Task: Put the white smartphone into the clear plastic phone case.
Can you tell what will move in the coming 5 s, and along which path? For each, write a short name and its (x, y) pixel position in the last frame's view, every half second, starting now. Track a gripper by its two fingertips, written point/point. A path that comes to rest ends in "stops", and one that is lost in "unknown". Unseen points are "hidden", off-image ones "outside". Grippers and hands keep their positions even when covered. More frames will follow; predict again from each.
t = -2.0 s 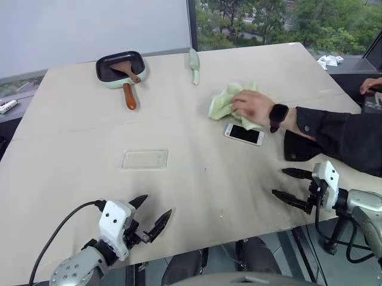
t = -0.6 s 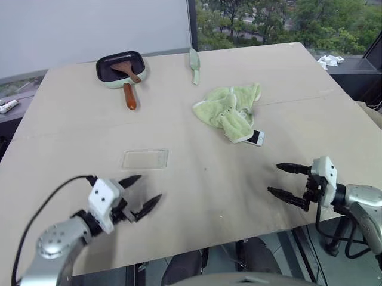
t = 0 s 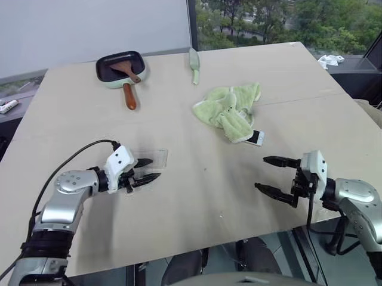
white smartphone: (244, 135) (244, 135) hidden hidden (238, 133) (239, 133) (237, 133) (240, 133) (239, 133) (236, 132) (236, 132)
clear plastic phone case: (144, 159) (183, 171) (191, 177) (190, 182) stops
light green towel: (230, 110) (230, 110) (226, 110) (224, 110) (222, 108) (263, 87) (278, 94) (285, 104) stops
left gripper: (153, 160)/(161, 173) (196, 176)/(196, 178) (186, 159)/(193, 168) (164, 136)/(178, 154) (140, 135)/(161, 148) (152, 135)/(171, 149) (148, 144)/(165, 158) (135, 166)/(150, 181) (133, 177)/(146, 194) (131, 179)/(143, 198) (135, 169)/(148, 188)
right gripper: (263, 159)/(254, 185) (269, 158)/(260, 184) (263, 138)/(251, 160) (249, 113)/(233, 131) (226, 118)/(223, 121) (281, 89)/(279, 93) (295, 90)/(279, 103) (315, 100)/(297, 121) (275, 116)/(262, 136) (249, 126)/(238, 143) (242, 130)/(237, 141)

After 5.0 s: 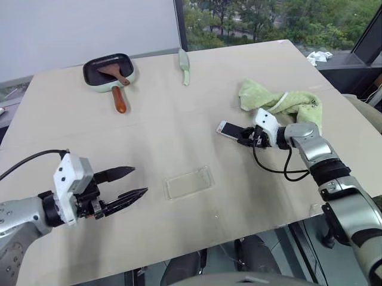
white smartphone: (236, 132) (237, 130) (234, 130) (232, 130) (227, 134) (207, 147) (200, 168) (195, 177) (191, 181) stops
left gripper: (135, 169)/(148, 188) (135, 162)/(148, 182) (133, 165)/(146, 185) (132, 166)/(145, 186) (130, 162)/(144, 182) (132, 156)/(145, 174) (152, 155)/(160, 169) (170, 169)/(173, 174) (176, 183)/(178, 185) (178, 190)/(179, 191) (179, 184)/(180, 186)
right gripper: (242, 130)/(237, 141) (244, 133)/(239, 138) (247, 127)/(241, 140) (248, 125)/(242, 141) (242, 127)/(239, 144) (222, 137)/(223, 157) (214, 153)/(218, 175) (208, 161)/(213, 183) (204, 164)/(209, 185) stops

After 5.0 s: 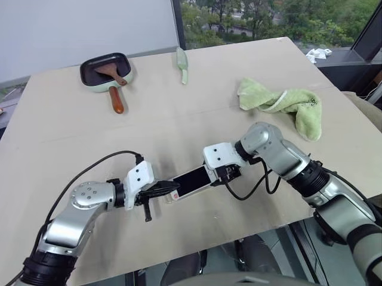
left gripper: (179, 184)/(180, 186) (181, 178)/(182, 180) (181, 179)/(183, 181) (172, 182)/(174, 184) (145, 185)/(147, 188) (168, 187)/(169, 189) (181, 182)/(183, 184) (191, 175)/(192, 178) (181, 176)/(182, 179) (181, 182)/(182, 184) (182, 188)/(183, 190)
right gripper: (204, 165)/(211, 185) (207, 165)/(213, 185) (211, 162)/(218, 190) (228, 163)/(228, 170) (223, 168)/(223, 171) (223, 170)/(223, 173) (217, 173)/(217, 176) (215, 167)/(215, 170) (214, 158)/(214, 161) (209, 169)/(209, 172) (204, 180)/(204, 183)

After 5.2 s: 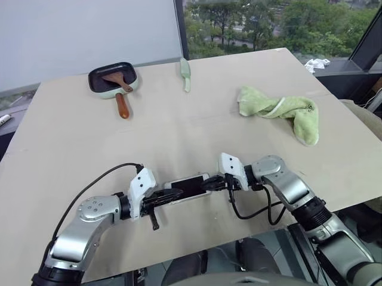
white smartphone: (187, 188) (188, 189) (192, 188) (195, 188) (195, 188) (195, 189) (195, 190) (194, 193) (191, 194) (189, 195) (188, 194)
clear plastic phone case: (187, 189) (188, 189) (192, 189) (195, 189) (195, 189) (195, 189) (195, 191) (194, 194) (191, 195) (189, 195) (188, 194)
light green towel: (282, 111) (279, 114) (284, 117) (289, 118) (290, 118) (290, 118) (291, 118) (291, 118) (289, 115) (288, 112) (289, 109)
right gripper: (202, 184)/(202, 187) (202, 184)/(202, 187) (206, 182)/(206, 185) (211, 182)/(211, 185) (213, 182)/(213, 184) (214, 181)/(214, 183) (214, 182)/(214, 184) (213, 184)/(213, 186) (210, 185)/(210, 187) (208, 185)/(208, 187) (206, 186)/(206, 188)

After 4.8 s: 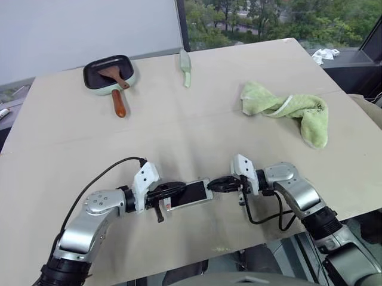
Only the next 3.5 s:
left gripper: (186, 184)/(187, 187) (186, 185)/(187, 187) (186, 187)/(187, 189) (185, 188)/(186, 190) (186, 187)/(187, 190) (187, 187)/(189, 189) (167, 180)/(174, 190) (139, 178)/(154, 200)
right gripper: (207, 185)/(207, 188) (205, 186)/(205, 188) (207, 195)/(207, 197) (206, 194)/(206, 197) (205, 186)/(205, 189) (205, 182)/(205, 184) (221, 174)/(218, 185) (245, 161)/(239, 187)

